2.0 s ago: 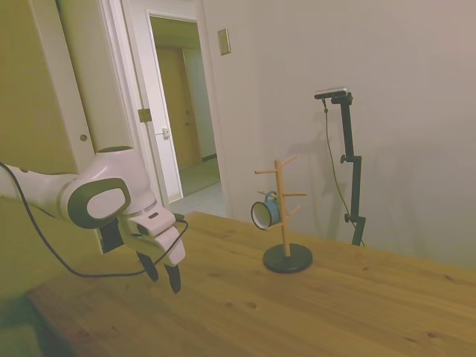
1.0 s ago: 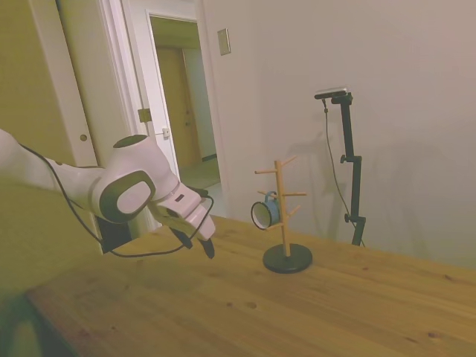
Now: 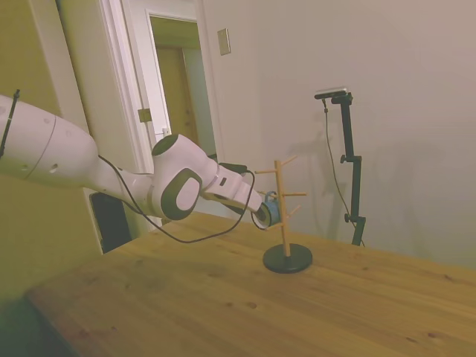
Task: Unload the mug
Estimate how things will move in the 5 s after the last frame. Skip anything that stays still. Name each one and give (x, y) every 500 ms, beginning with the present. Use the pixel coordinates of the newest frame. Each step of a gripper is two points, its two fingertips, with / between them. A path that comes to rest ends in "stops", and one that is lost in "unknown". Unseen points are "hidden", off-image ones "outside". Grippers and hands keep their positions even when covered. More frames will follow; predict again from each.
gripper: (263, 219)/(243, 213) (260, 223)/(240, 217) (261, 219)/(242, 215) (266, 217)/(248, 214) (278, 213)/(261, 211) (279, 215)/(262, 213) (275, 217)/(265, 216) (270, 218)/(267, 218) (266, 216)/(266, 216) (263, 210)/(263, 210) (254, 208)/(254, 208)

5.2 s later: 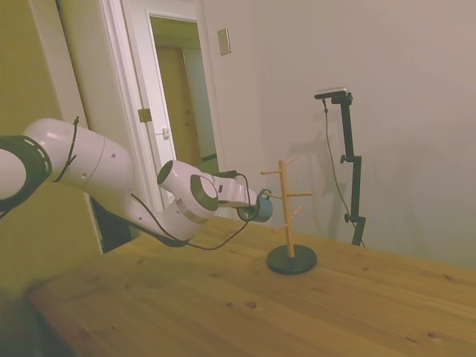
blue enamel mug: (255, 208) (239, 213) (223, 218) (204, 234) (192, 245) (194, 258) (202, 276) (208, 284) (219, 288) (224, 289) (224, 289)
gripper: (251, 209)/(251, 209) (243, 212)/(243, 212) (219, 222)/(219, 222) (197, 241)/(197, 241) (188, 247)/(188, 247) (195, 260)/(195, 260) (195, 283)/(195, 283) (206, 290)/(206, 290) (213, 293)/(213, 293) (214, 293)/(214, 293) (218, 292)/(212, 291)

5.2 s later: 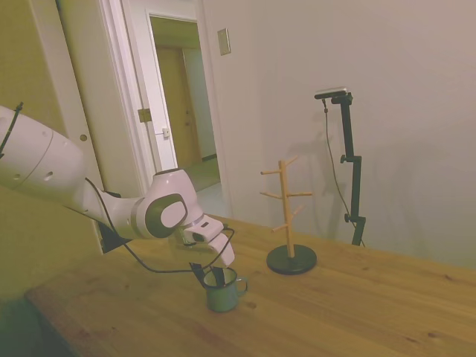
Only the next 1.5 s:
gripper: (221, 290)/(210, 288) (219, 291)/(198, 286) (214, 277)/(190, 272) (192, 288)/(167, 283)

